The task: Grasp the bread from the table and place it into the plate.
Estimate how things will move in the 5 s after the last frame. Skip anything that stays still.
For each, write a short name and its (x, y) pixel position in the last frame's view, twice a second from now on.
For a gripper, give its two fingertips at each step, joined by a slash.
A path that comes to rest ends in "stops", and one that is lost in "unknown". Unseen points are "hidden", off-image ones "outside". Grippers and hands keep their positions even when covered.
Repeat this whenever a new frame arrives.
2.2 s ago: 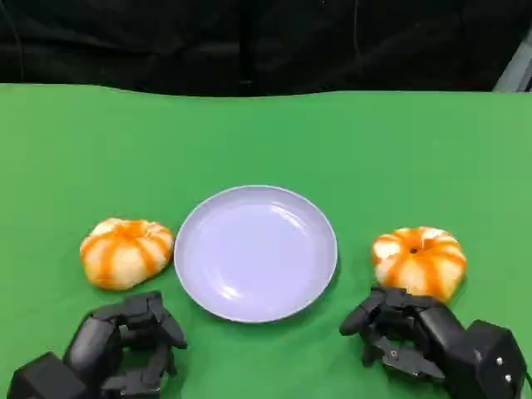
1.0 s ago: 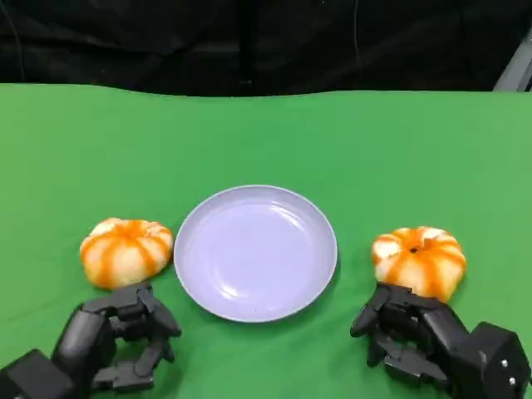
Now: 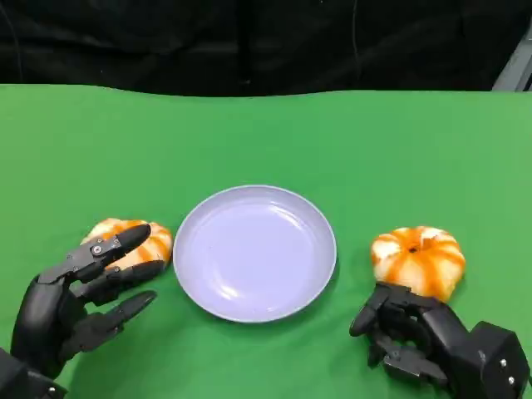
left gripper: (155, 294)/(150, 229) (148, 271)/(144, 202) (142, 259)/(140, 187) (143, 289)/(148, 211) (139, 298)/(147, 219) (130, 299)/(140, 225) (128, 297)/(137, 230) (130, 296)/(140, 232) (131, 292)/(140, 237) (131, 287)/(138, 242) (131, 287)/(137, 244)

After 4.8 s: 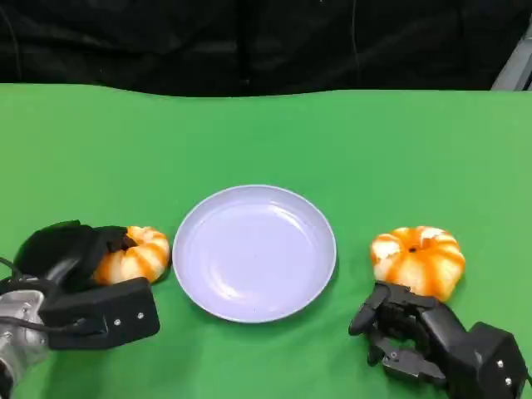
orange-striped bread bun: (129, 256) (129, 257) (129, 232) (139, 211) (167, 210) (205, 223) (238, 234) (248, 234) (258, 234) stops
left gripper: (131, 287)/(137, 244) (131, 286)/(136, 244) (135, 266)/(134, 219) (148, 251)/(144, 199) (176, 252)/(174, 199) (209, 266)/(213, 213) (237, 278)/(247, 223) (245, 277)/(258, 222) (252, 275)/(269, 221) (247, 278)/(266, 219) (250, 280)/(265, 219)

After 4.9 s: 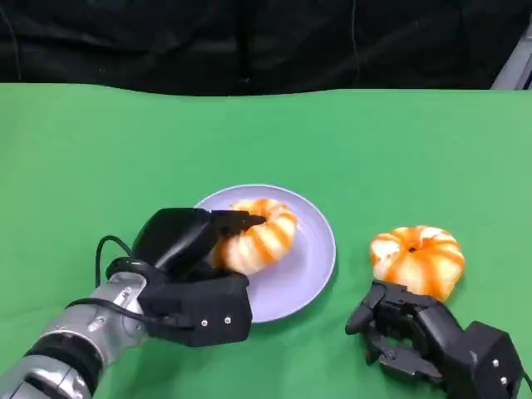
orange-striped bread bun: (255, 236) (260, 232) (258, 228) (259, 225) (256, 225) (259, 225) stops
left gripper: (249, 281)/(265, 219) (256, 277)/(266, 215) (254, 273)/(263, 212) (254, 271)/(265, 209) (246, 257)/(258, 215) (245, 249)/(257, 214) (253, 228)/(273, 195) (222, 224)/(248, 195) (184, 231)/(217, 205) (136, 262)/(175, 241) (134, 297)/(170, 277)

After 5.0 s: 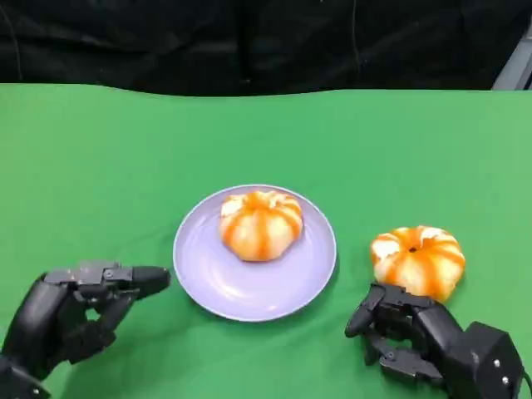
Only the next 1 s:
left gripper: (134, 297)/(170, 277) (141, 310)/(155, 252) (146, 323)/(171, 306)

